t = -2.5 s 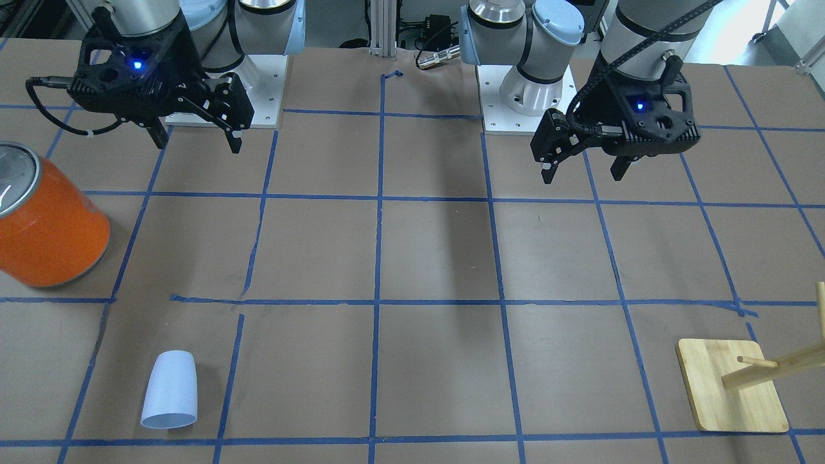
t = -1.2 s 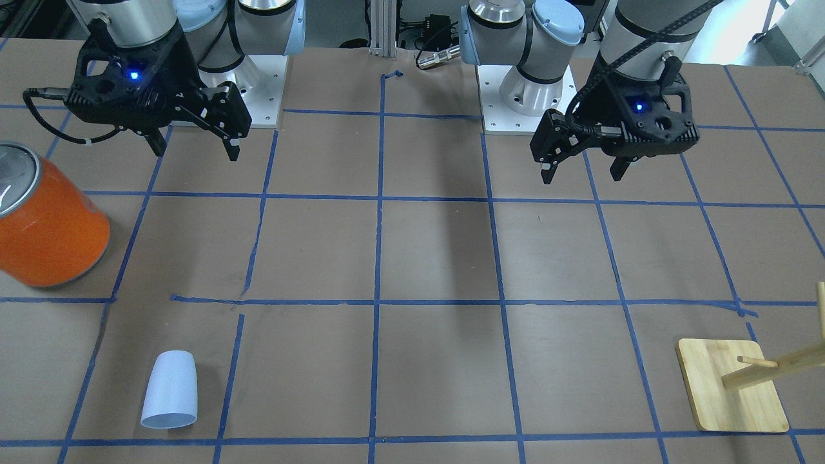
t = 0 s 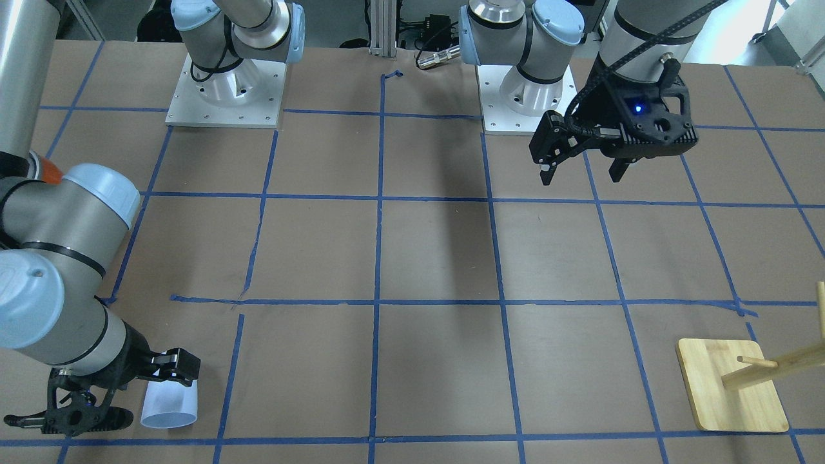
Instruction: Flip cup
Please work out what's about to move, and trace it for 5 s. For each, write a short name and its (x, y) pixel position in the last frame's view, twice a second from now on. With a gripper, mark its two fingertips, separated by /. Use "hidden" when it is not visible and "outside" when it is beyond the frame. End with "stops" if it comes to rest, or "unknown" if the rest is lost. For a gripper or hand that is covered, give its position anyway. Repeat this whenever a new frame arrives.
pale blue cup: (170, 391) (170, 391) (175, 391) (206, 388) (315, 378) (378, 349) (401, 340) (403, 334) (406, 327) (407, 322) (407, 319)
robot's left gripper: (609, 179)/(547, 182) (609, 179)/(547, 182) (609, 179)/(546, 182) (609, 178)/(546, 182) (610, 178)/(547, 182) (610, 178)/(547, 182) (610, 178)/(547, 181) (610, 177)/(547, 180) (609, 176)/(546, 180) (611, 173)/(550, 176) (587, 191)/(532, 189)
robot's right gripper: (188, 380)/(128, 383) (196, 389)/(141, 395) (201, 399)/(150, 405) (222, 397)/(176, 406) (334, 363)/(293, 389) (404, 330)/(387, 368) (415, 321)/(416, 359) (416, 304)/(421, 340) (415, 298)/(420, 340) (410, 293)/(415, 338) (368, 261)/(355, 311)

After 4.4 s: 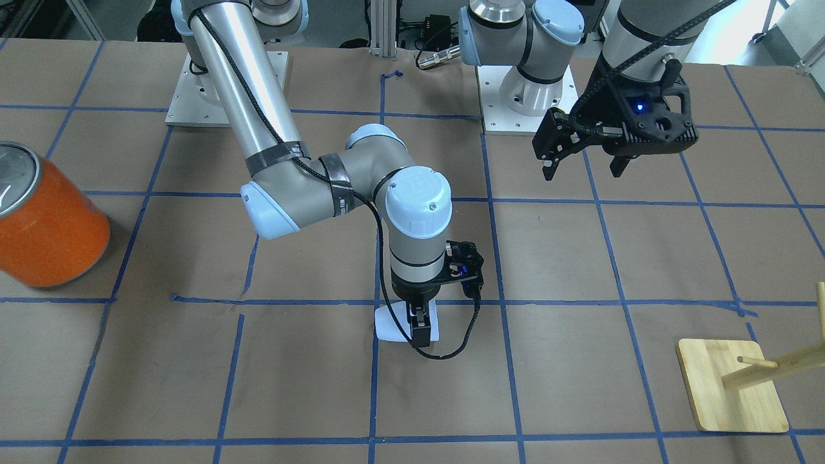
pale blue cup: (407, 322) (407, 320) (407, 317) (407, 317) (407, 317) (407, 317) (407, 317) (406, 318) (404, 319) (407, 323) (438, 335)
robot's left gripper: (610, 174)/(549, 177) (594, 183)/(537, 183) (560, 225)/(515, 216) (504, 270)/(470, 256) (472, 303)/(446, 290) (458, 324)/(434, 310) (433, 320)/(410, 309) (419, 314)/(398, 308) (406, 316)/(400, 315) (404, 315)/(402, 315) (426, 334)/(424, 335)
robot's right gripper: (413, 295)/(418, 339) (380, 272)/(373, 321) (317, 208)/(274, 251) (259, 178)/(191, 207) (244, 172)/(172, 199) (245, 174)/(174, 201) (245, 176)/(174, 204) stops

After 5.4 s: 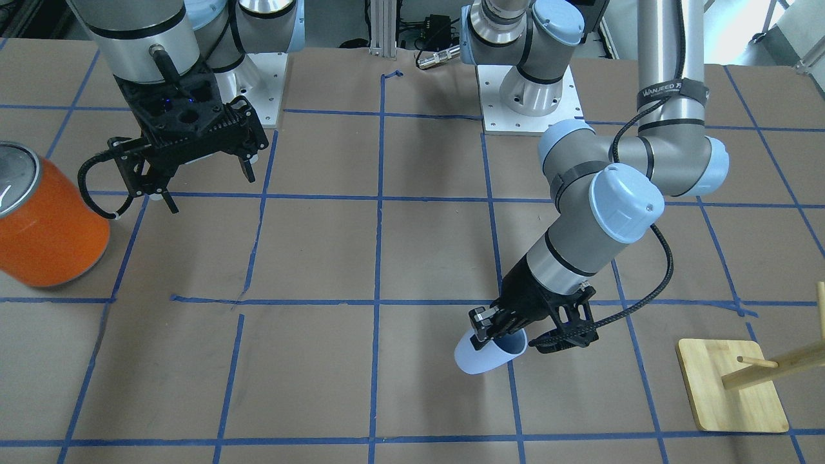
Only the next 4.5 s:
pale blue cup: (489, 349) (531, 362) (573, 374) (593, 380) (594, 379) (596, 377) stops
robot's left gripper: (479, 344)/(477, 345) (565, 353)/(562, 353) (594, 371)/(591, 371) (571, 376)/(568, 375) (575, 376)/(572, 375) (585, 372)/(573, 369) (606, 353)/(562, 344) (632, 265)/(570, 265) (609, 188)/(544, 192) (610, 175)/(545, 180)
robot's right gripper: (248, 179)/(178, 207) (249, 179)/(179, 206) (249, 179)/(179, 207) (249, 179)/(179, 207) (249, 179)/(179, 207) (249, 179)/(179, 207) (249, 180)/(177, 203) (253, 176)/(181, 180) (254, 175)/(183, 174) (255, 174)/(185, 174)

